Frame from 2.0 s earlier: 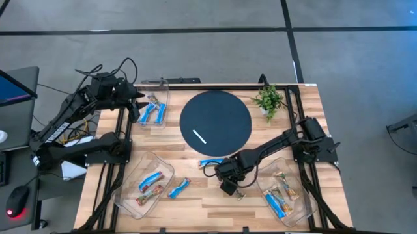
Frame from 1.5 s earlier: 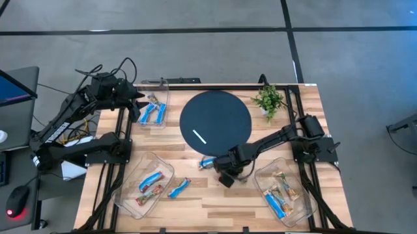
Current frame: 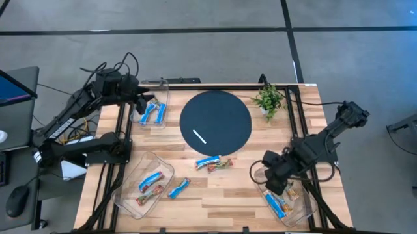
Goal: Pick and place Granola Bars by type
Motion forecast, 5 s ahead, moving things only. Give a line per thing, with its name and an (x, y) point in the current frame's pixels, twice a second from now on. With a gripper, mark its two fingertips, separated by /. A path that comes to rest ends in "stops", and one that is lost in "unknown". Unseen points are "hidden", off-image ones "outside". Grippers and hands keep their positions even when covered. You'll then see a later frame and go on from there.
robot's left gripper: (150, 89)/(154, 95) (158, 91)/(162, 97) (170, 101)/(173, 108) (178, 118)/(179, 126) (191, 146)/(191, 154) (214, 153)/(214, 162) (226, 157)/(226, 165) (226, 161)/(226, 169) (221, 159)/(222, 166) (220, 161)/(221, 165) (228, 159)/(228, 163)
robot's right gripper: (274, 176)/(275, 175) (278, 180)/(279, 178) (274, 181)/(278, 174) (255, 164)/(259, 156) (245, 147)/(249, 140) (249, 129)/(254, 121) (262, 130)/(265, 122) (270, 129)/(274, 122) stops

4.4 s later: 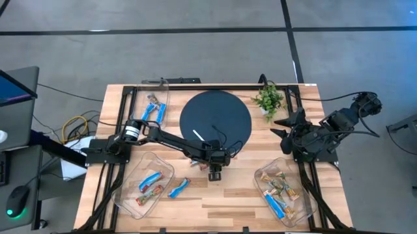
red and green granola bar: (212, 164) (217, 161) (208, 153) (189, 162) hidden hidden hidden hidden hidden hidden hidden
robot's left gripper: (220, 160)/(221, 166) (227, 160)/(227, 164) (221, 147)/(222, 152) (197, 153)/(198, 157) (187, 169)/(188, 173) (152, 172)/(155, 176) (143, 171)/(146, 175) (144, 173)/(148, 179) (163, 166)/(168, 173) (169, 158)/(174, 165) (163, 152)/(169, 160)
robot's right gripper: (271, 129)/(274, 123) (271, 129)/(274, 123) (271, 129)/(274, 123) (268, 131)/(271, 125) (266, 134)/(269, 128) (265, 131)/(268, 126) (263, 134)/(266, 128) (263, 134)/(266, 128) (259, 140)/(261, 134) (225, 159)/(224, 152) (204, 167)/(203, 161)

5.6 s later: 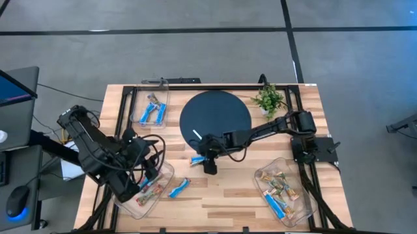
blue granola bar: (203, 160) (203, 160) (203, 158) (205, 151) (206, 144) (224, 142) (246, 158) (264, 171) (275, 181) (275, 187) (271, 189)
robot's left gripper: (159, 141)/(164, 149) (159, 139)/(164, 147) (159, 139)/(164, 148) (159, 138)/(164, 146) (159, 137)/(164, 146) (160, 117)/(166, 125) (161, 103)/(167, 110) (180, 100)/(184, 109) (194, 112)/(195, 120) (202, 123)/(202, 132) (203, 125)/(204, 134)
robot's right gripper: (198, 164)/(198, 154) (202, 162)/(202, 152) (203, 164)/(203, 155) (203, 159)/(203, 156) (203, 148)/(203, 146) (226, 144)/(227, 142) (249, 163)/(251, 160) (266, 176)/(268, 174) (277, 186)/(280, 185) (282, 191)/(285, 189) (281, 191)/(287, 188)

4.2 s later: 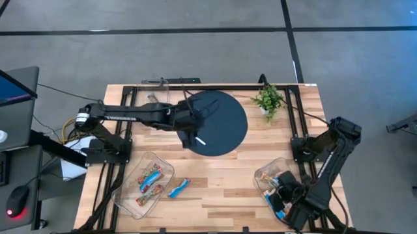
blue granola bar: (278, 185) (274, 188) (270, 190) stops
robot's left gripper: (198, 119)/(199, 128) (202, 124)/(202, 133) (204, 132)/(206, 140) (206, 152)/(209, 160) (198, 176)/(200, 184) (186, 175)/(188, 183) (185, 177)/(186, 185) (185, 177)/(187, 185) (184, 178)/(185, 186) (182, 180)/(183, 188) (187, 187)/(187, 193)
robot's right gripper: (282, 189)/(284, 188) (282, 191)/(284, 189) (285, 189)/(294, 182) (279, 185)/(286, 175) (278, 187)/(284, 176) (279, 188)/(285, 177) (279, 187)/(285, 176) (279, 187)/(284, 176) (279, 187)/(284, 176) (277, 186)/(283, 175) (276, 185)/(282, 173)

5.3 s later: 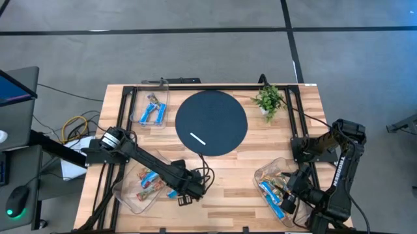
blue and red granola bar: (178, 189) (178, 189) (178, 189) (177, 190) (176, 190) (174, 190) (178, 193) (181, 195) stops
robot's left gripper: (183, 181)/(185, 188) (185, 183)/(187, 192) (192, 180)/(192, 191) (189, 180)/(187, 190) (184, 177)/(183, 187) (179, 177)/(176, 187) (184, 180)/(180, 189) (192, 178)/(190, 188) (184, 183)/(185, 194) (185, 182)/(188, 192) (181, 184)/(184, 194)

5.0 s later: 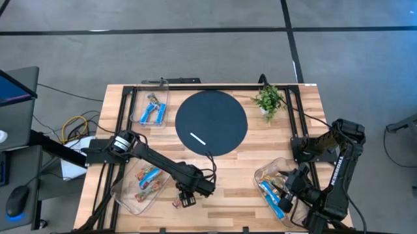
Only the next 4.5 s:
blue and red granola bar: (181, 196) (181, 196) (181, 196) (181, 196) (182, 197) (183, 195) (184, 195) (185, 196) (185, 196) (198, 196)
robot's left gripper: (181, 184)/(184, 194) (184, 187)/(185, 197) (185, 185)/(187, 195) (190, 187)/(190, 198) (188, 188)/(188, 198) (196, 190)/(196, 201) (192, 184)/(192, 194) (189, 188)/(189, 198) (191, 190)/(191, 196) (199, 193)/(199, 194)

